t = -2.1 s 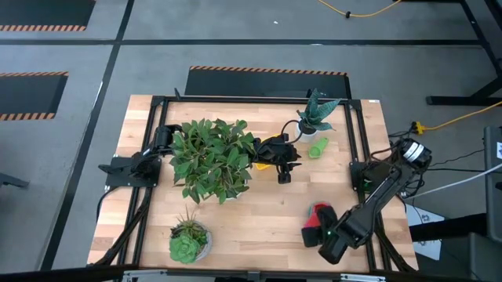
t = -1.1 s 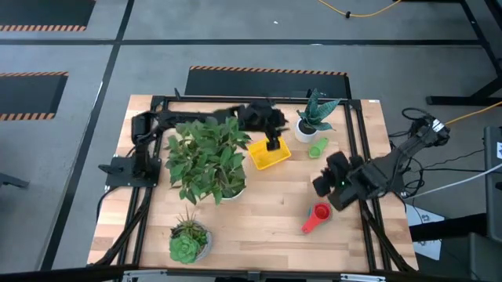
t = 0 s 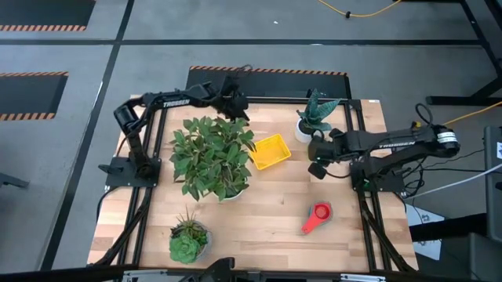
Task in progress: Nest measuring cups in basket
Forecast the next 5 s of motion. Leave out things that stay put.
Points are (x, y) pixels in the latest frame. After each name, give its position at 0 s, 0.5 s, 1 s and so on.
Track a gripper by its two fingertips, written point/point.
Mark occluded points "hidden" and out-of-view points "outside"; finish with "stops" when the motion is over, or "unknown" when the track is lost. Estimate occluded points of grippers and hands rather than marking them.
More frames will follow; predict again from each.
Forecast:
green measuring cup: hidden hidden hidden hidden hidden (320, 146) (320, 146) (320, 148) (320, 148) hidden (324, 174)
robot's left gripper: (249, 120)/(249, 125) (250, 130)/(250, 134) (252, 132)/(253, 136) stops
robot's right gripper: (318, 156)/(320, 153) (314, 158)/(316, 155) (320, 160)/(322, 156) (321, 163)/(323, 159) (316, 162)/(317, 158) (317, 158)/(319, 154) (315, 159)/(317, 156) (315, 159)/(316, 156) (315, 160)/(317, 157) (314, 160)/(314, 160) (310, 178)/(311, 178)

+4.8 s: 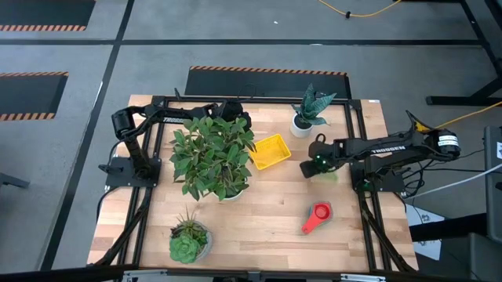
robot's right gripper: (310, 171)/(310, 171) (309, 174)/(310, 174) (308, 171)/(312, 171) (307, 171)/(311, 171) (309, 167)/(312, 165) (312, 158)/(313, 154) (312, 165)/(313, 161) (312, 167)/(314, 163) stops

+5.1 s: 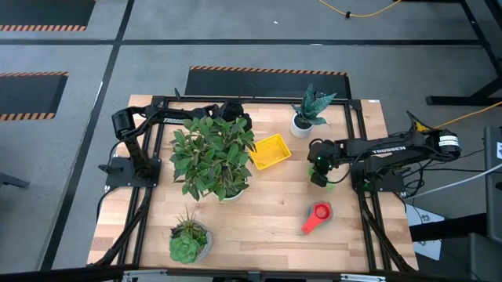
green measuring cup: (319, 178) (312, 179) (303, 186) (310, 199) (317, 212) (320, 220) (320, 220) (322, 219) (321, 219) (320, 218) (317, 217)
robot's right gripper: (314, 169)/(315, 166) (311, 167)/(311, 167) (304, 173)/(304, 173) (315, 202)/(316, 202) (329, 206)/(329, 205) (328, 207)/(328, 207) (327, 208)/(330, 208) (338, 216)/(341, 214) (338, 234)/(341, 232) (322, 238)/(326, 237) (315, 234)/(318, 233)

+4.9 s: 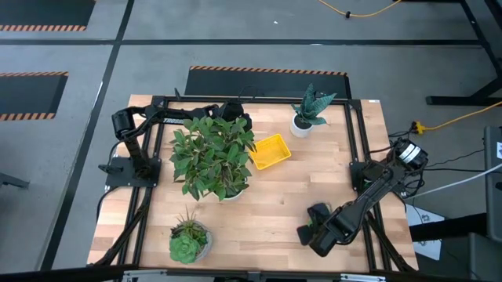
robot's left gripper: (254, 135)/(254, 140) (254, 135)/(254, 140) (243, 126)/(243, 131) (215, 133)/(215, 139) (201, 144)/(201, 150) (200, 150)/(200, 156) (202, 156)/(202, 162) stops
robot's right gripper: (314, 233)/(317, 232) (317, 234)/(320, 233) (317, 212)/(319, 211) (315, 210)/(318, 209) (316, 210)/(319, 208) (315, 209)/(322, 206) (316, 209)/(323, 205) (316, 209)/(323, 205) (315, 209)/(322, 206) (314, 210)/(321, 207) (318, 214)/(325, 210)

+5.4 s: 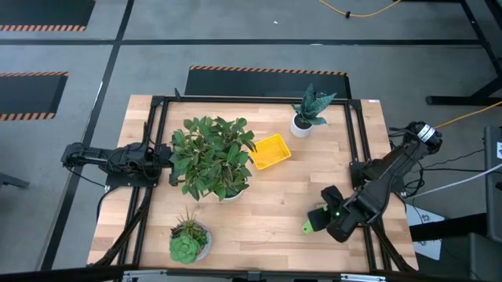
green measuring cup: (316, 217) (316, 217) (317, 216) (317, 216) (317, 214) (318, 211) (319, 205) (319, 205) (319, 205) (318, 202) (317, 199)
red measuring cup: hidden hidden hidden (318, 216) (318, 215) (318, 211) (319, 206) (319, 206) (319, 206) (318, 203) (318, 201)
gray measuring cup: (321, 215) (321, 215) (320, 215) (320, 214) (320, 213) (320, 209) (320, 204) (320, 203) stops
blue measuring cup: hidden hidden hidden (318, 215) (318, 214) (318, 210) (318, 205) (318, 204) (318, 204) (318, 202) (318, 200)
robot's right gripper: (317, 217)/(324, 215) (313, 229)/(321, 227) (308, 230)/(324, 234) (305, 231)/(321, 236) (307, 223)/(323, 227) (311, 214)/(328, 214) (314, 204)/(331, 204) (318, 219)/(333, 218) (313, 215)/(325, 214) (308, 210)/(316, 209) (306, 206)/(311, 205)

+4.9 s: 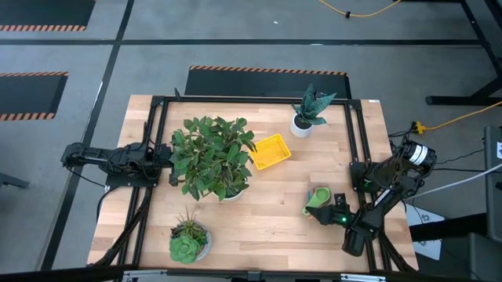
green measuring cup: (318, 200) (317, 197) (316, 194) (314, 191) (312, 188) (310, 188) (308, 190) (308, 193) stops
red measuring cup: (318, 201) (317, 198) (316, 195) (315, 193) (314, 192) (313, 191) (312, 193) stops
robot's right gripper: (306, 207)/(312, 206) (305, 206)/(311, 206) (302, 199)/(308, 200) (301, 197)/(306, 198) (301, 197)/(304, 197) (300, 198)/(303, 198) (299, 203)/(302, 202) (300, 204)/(303, 203) (301, 205)/(305, 203) (302, 204)/(306, 203) (304, 209)/(308, 209)

